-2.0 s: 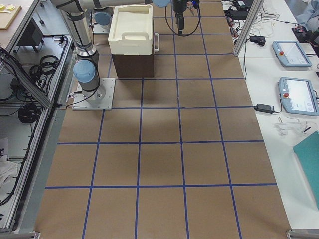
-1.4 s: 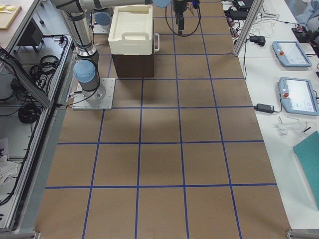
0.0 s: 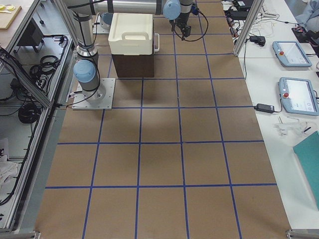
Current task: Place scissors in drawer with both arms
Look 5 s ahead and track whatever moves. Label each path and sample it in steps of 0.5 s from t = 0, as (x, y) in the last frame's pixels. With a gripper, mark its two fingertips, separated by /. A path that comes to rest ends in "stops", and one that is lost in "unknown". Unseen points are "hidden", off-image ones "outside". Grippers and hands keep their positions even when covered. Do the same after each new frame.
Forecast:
orange-handled scissors: hidden hidden hidden hidden (191, 9) (191, 9) (191, 9) (190, 9) (190, 6) (190, 2) hidden
robot's left gripper: outside outside outside/(178, 0) (191, 0)/(182, 3) (193, 5)/(185, 7) (194, 7)/(186, 9) (194, 9)/(186, 10) (193, 9)/(186, 11) (191, 9)/(188, 9) (191, 4)/(188, 4) outside
robot's right gripper: (173, 31)/(183, 40) (171, 34)/(181, 42) (171, 35)/(182, 42) (168, 34)/(180, 40) (166, 39)/(178, 42) (164, 40)/(176, 43) (160, 39)/(172, 42) (158, 40)/(169, 44) (157, 42)/(168, 45) stops

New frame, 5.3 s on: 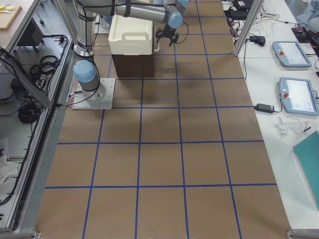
wooden drawer with white handle: (142, 45) (143, 45) (144, 45) (146, 45) (149, 45) (151, 45) (155, 45) (160, 45) (164, 46) (167, 46) (168, 46)
robot's right gripper: (157, 43)/(169, 46) (157, 44)/(169, 47) (159, 44)/(170, 46) (161, 44)/(173, 45) (164, 45)/(176, 45) (167, 45)/(178, 46) (171, 46)/(182, 45) (176, 46)/(187, 45) (181, 45)/(192, 44) (183, 46)/(195, 45) (184, 46)/(196, 45)

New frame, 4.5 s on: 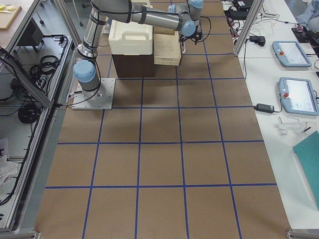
orange-handled scissors: hidden hidden hidden hidden hidden hidden hidden (174, 25) (170, 28) (168, 33) (167, 37)
robot's left gripper: outside outside outside outside (188, 1)/(184, 1) (184, 6)/(180, 6) (181, 14)/(177, 14) (177, 22)/(173, 22) (172, 30)/(168, 29) (168, 34)/(164, 33) (167, 36)/(163, 35)
robot's right gripper: (183, 46)/(195, 45) (184, 46)/(196, 45) (185, 45)/(197, 43) (182, 37)/(195, 36) (179, 32)/(193, 33) (172, 27)/(185, 32) (173, 23)/(182, 31) (175, 23)/(181, 32) (176, 25)/(181, 34) stops

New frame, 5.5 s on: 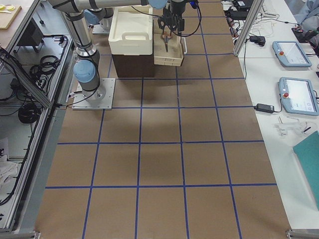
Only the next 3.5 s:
robot's left gripper: (169, 36)/(164, 35) (176, 27)/(165, 28) (180, 7)/(174, 13) outside outside stops

